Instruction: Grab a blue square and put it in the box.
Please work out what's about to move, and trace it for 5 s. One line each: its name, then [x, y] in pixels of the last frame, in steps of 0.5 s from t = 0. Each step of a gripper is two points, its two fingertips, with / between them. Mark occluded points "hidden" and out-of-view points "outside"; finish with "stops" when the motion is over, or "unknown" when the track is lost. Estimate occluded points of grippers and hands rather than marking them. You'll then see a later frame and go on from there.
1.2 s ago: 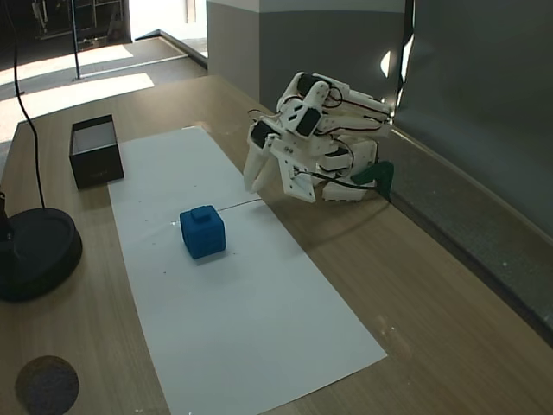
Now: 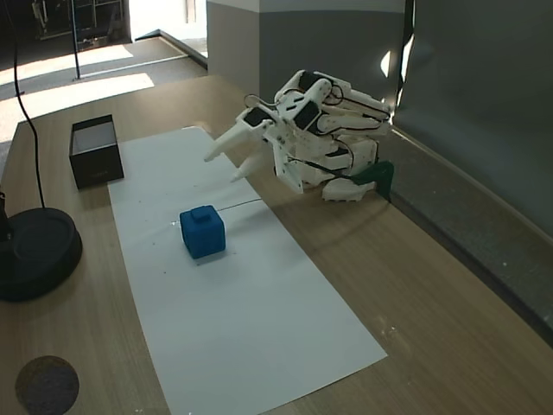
blue cube: [203, 232] [203, 232] [203, 232] [203, 232] [204, 228] hidden hidden hidden hidden [90, 140] [91, 140]
gripper: [229, 181]/[212, 167] [233, 165]/[207, 153] [228, 190]/[193, 197] [227, 214]/[187, 229] [221, 231]/[201, 238] [150, 155]/[130, 152] [109, 67]/[102, 55] [100, 120]/[90, 109] [101, 127]/[88, 113] [111, 128]/[106, 124] [127, 74]/[126, 74]

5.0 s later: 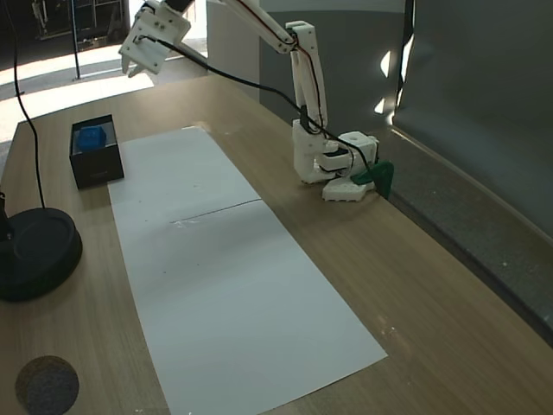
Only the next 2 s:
gripper: [127, 74]/[126, 74] [229, 48]/[229, 48] [237, 110]/[237, 110] [223, 149]/[222, 149] [233, 194]/[233, 194]

